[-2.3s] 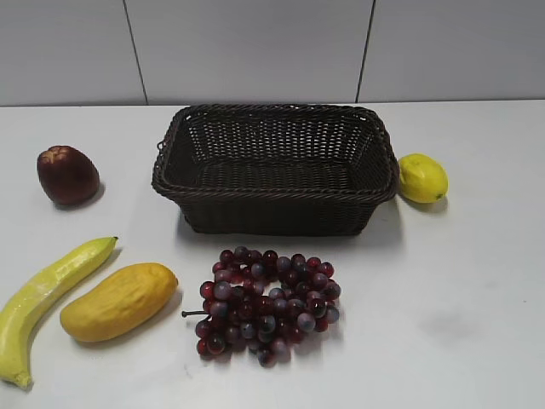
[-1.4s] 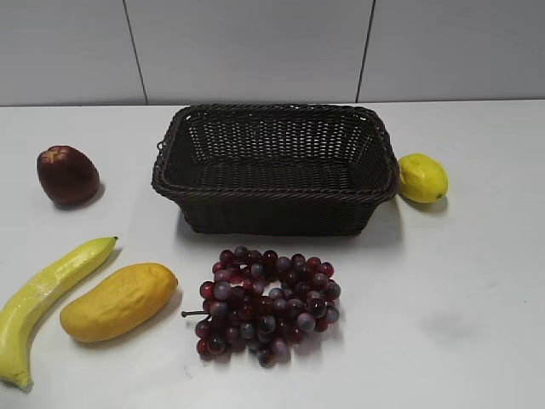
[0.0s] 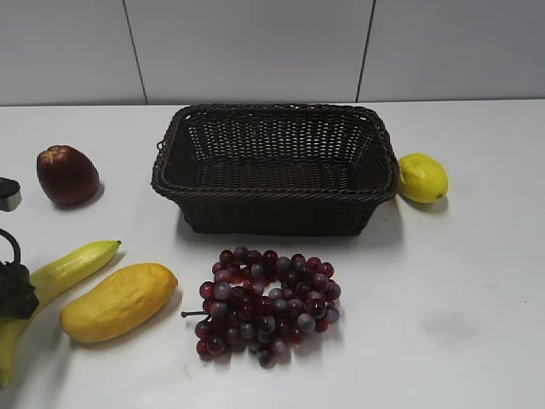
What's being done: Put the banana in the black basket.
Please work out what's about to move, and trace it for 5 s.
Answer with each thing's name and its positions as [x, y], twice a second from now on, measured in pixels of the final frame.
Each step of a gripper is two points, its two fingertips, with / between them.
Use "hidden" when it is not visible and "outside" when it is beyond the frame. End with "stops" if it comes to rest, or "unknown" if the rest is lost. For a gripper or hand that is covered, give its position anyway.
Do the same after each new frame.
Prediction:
yellow banana: [43, 297] [42, 291] [40, 286] [29, 265] [11, 232] [6, 181] [13, 92] [23, 8] [123, 40] [222, 73] [277, 97]
robot's left gripper: outside/[31, 315] outside/[35, 311] [2, 305]/[31, 316] outside/[24, 297] outside outside outside outside/[54, 18] [196, 27]/[211, 57] [238, 76]/[245, 107] [256, 77]/[262, 107]

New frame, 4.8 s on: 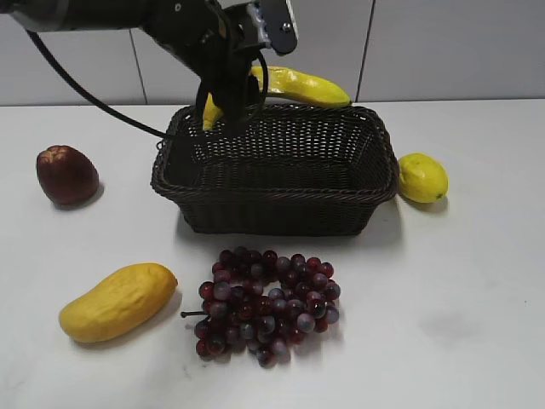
yellow banana: [274, 89] [279, 104] [275, 128] [259, 167] stops
robot's left gripper: [252, 75]/[258, 106] [258, 93]/[264, 122] [253, 111]/[262, 144] [252, 64]/[269, 102] [107, 3]/[146, 29] [7, 11]/[51, 13] outside outside outside outside outside

